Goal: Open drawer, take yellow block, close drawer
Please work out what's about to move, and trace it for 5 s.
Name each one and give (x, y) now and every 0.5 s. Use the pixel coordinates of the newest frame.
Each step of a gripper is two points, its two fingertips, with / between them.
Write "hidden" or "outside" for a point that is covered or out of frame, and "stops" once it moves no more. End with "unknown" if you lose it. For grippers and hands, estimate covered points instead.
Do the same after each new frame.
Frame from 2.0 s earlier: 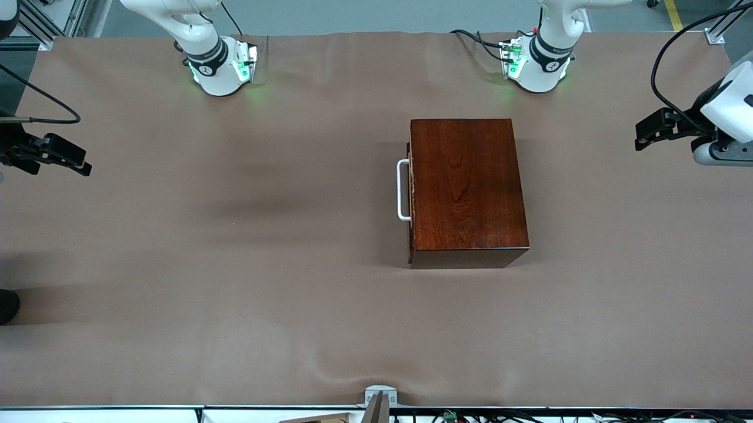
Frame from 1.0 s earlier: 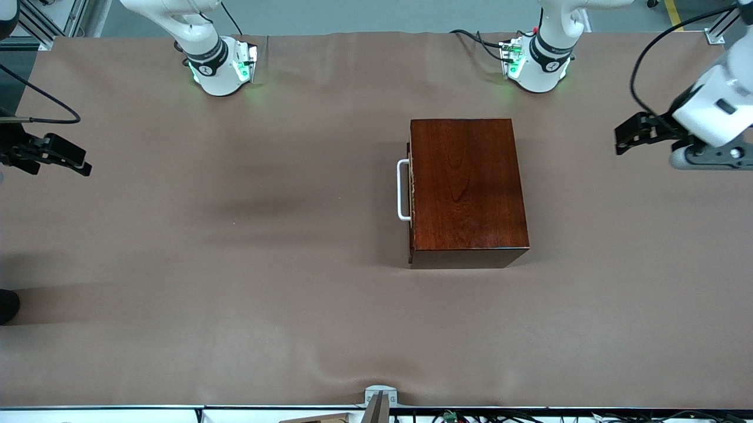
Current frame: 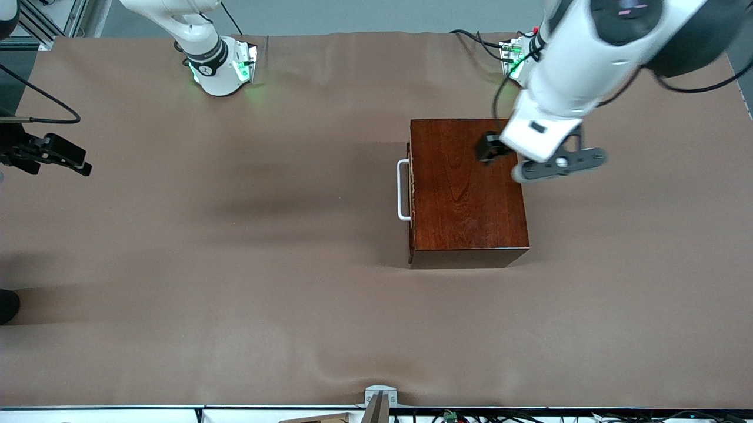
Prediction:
robot's left gripper: (488, 162)/(533, 154) (428, 165)/(471, 157) (379, 168)/(419, 161) (349, 175)/(386, 169) (349, 182)/(384, 177) (361, 185)/(394, 179) (366, 189)/(398, 182) (371, 191)/(402, 184) (371, 196)/(402, 189) (368, 198)/(400, 191) (361, 198)/(393, 191)

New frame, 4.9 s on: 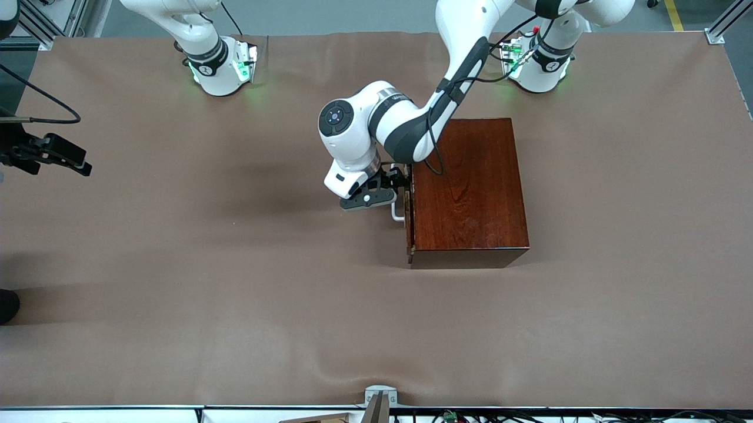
wooden drawer with white handle: (454, 192) (442, 192) (436, 192) (428, 192) (420, 192) (412, 192) (406, 192) stops
yellow block: hidden hidden hidden (407, 220) (399, 220) (391, 220) (386, 219) stops
robot's left gripper: (363, 197)/(395, 191) (350, 197)/(382, 192) (342, 196)/(374, 191) (340, 196)/(372, 191) (338, 197)/(370, 191) (323, 196)/(356, 191) (313, 194)/(346, 190) (312, 193)/(346, 189) (308, 182)/(342, 179) (312, 177)/(349, 172) (361, 200)/(400, 188)

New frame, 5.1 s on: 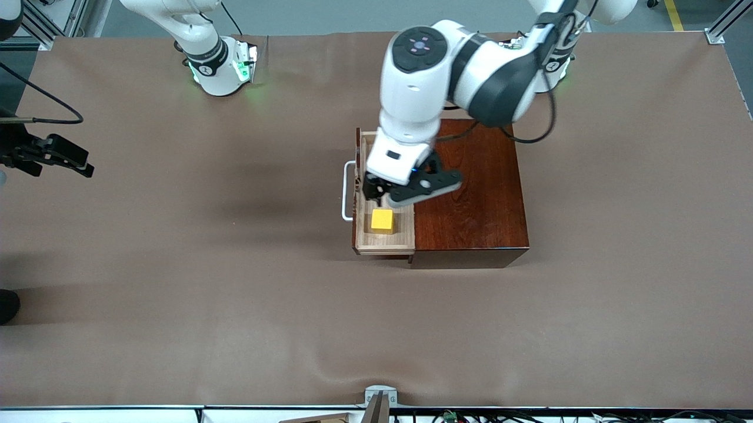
robot's left gripper: (378, 203)/(417, 191) (449, 219)/(490, 205) (541, 215)/(584, 202) (617, 187)/(664, 180) (665, 163)/(714, 161) (656, 152)/(704, 151) (655, 152)/(702, 151) (653, 152)/(700, 151) (653, 152)/(700, 151) (653, 152)/(700, 151) (636, 155)/(682, 151)
robot's right gripper: (42, 172)/(90, 173) (92, 179)/(140, 173) (170, 196)/(215, 176) (254, 203)/(283, 172) (328, 215)/(335, 180) (371, 218)/(374, 185) (379, 221)/(384, 188) (380, 231)/(385, 199) (380, 236)/(385, 204) (382, 233)/(385, 213) (376, 221)/(380, 202)

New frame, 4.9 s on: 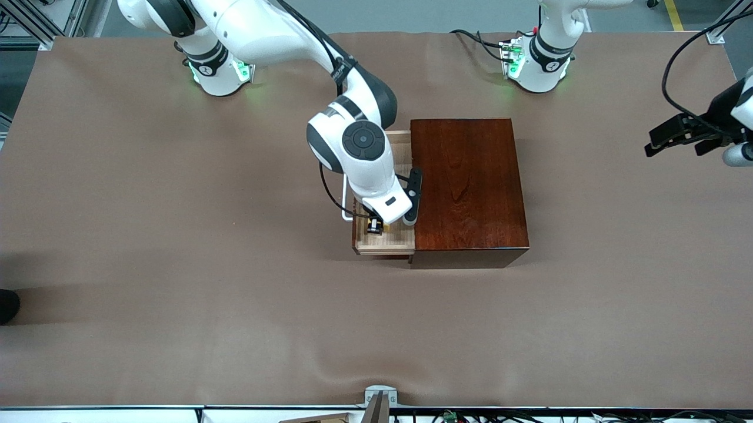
wooden drawer with white handle: (404, 192) (404, 192) (404, 192) (404, 192) (404, 192) (404, 192) (404, 192) (404, 192) (405, 192) (412, 192) (419, 192)
yellow block: (380, 221) (364, 194) (232, 213) (153, 228) (142, 223) (160, 219) (175, 218) stops
robot's left gripper: (649, 153)/(696, 151) (593, 165)/(635, 154) (522, 179)/(559, 160) (422, 181)/(454, 158) (344, 175)/(368, 150) (327, 184)/(339, 156) (334, 191)/(340, 163) (345, 203)/(348, 173) (348, 202)/(350, 172) (349, 201)/(351, 171) (361, 203)/(364, 172)
robot's right gripper: (379, 228)/(382, 209) (359, 200)/(366, 179) (231, 226)/(249, 207) (132, 232)/(155, 219) (125, 227)/(146, 219) (147, 223)/(166, 218) (167, 220)/(184, 219) (167, 221)/(187, 221) (146, 226)/(176, 225) (101, 227)/(137, 225) (58, 191)/(100, 191)

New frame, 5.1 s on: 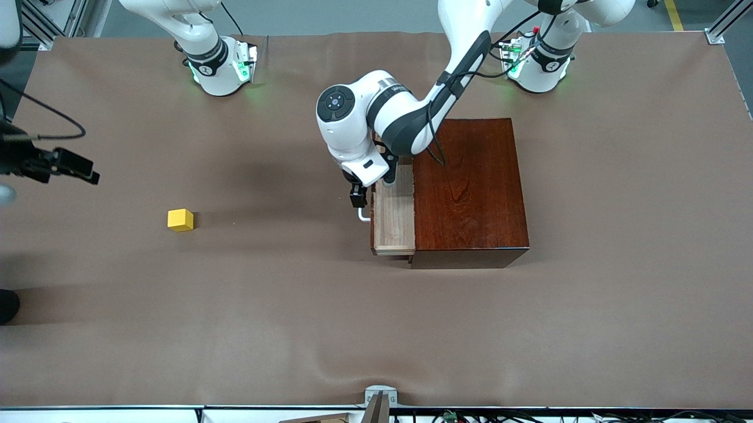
wooden drawer with white handle: (421, 192) (435, 192) (456, 192) stops
robot's left gripper: (363, 202)/(366, 172) (377, 204)/(379, 173) (401, 210)/(400, 179) (408, 211)/(406, 179) (407, 208)/(406, 177) (406, 201)/(403, 170) (409, 200)/(407, 167) (462, 225)/(463, 187) (545, 247)/(547, 204) (620, 232)/(631, 191) (647, 184)/(675, 153)
robot's right gripper: (51, 179)/(96, 180) (36, 162)/(83, 164) (44, 164)/(90, 166) stops

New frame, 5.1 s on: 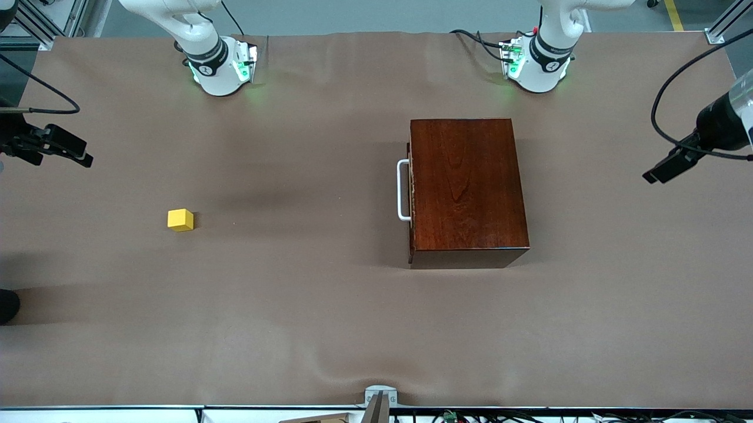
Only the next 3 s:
robot's left gripper: (648, 179)/(679, 150) (639, 156)/(683, 142) (630, 142)/(679, 141) (633, 140)/(686, 140) (633, 140)/(686, 140) (626, 141)/(677, 142) (626, 141)/(678, 142)

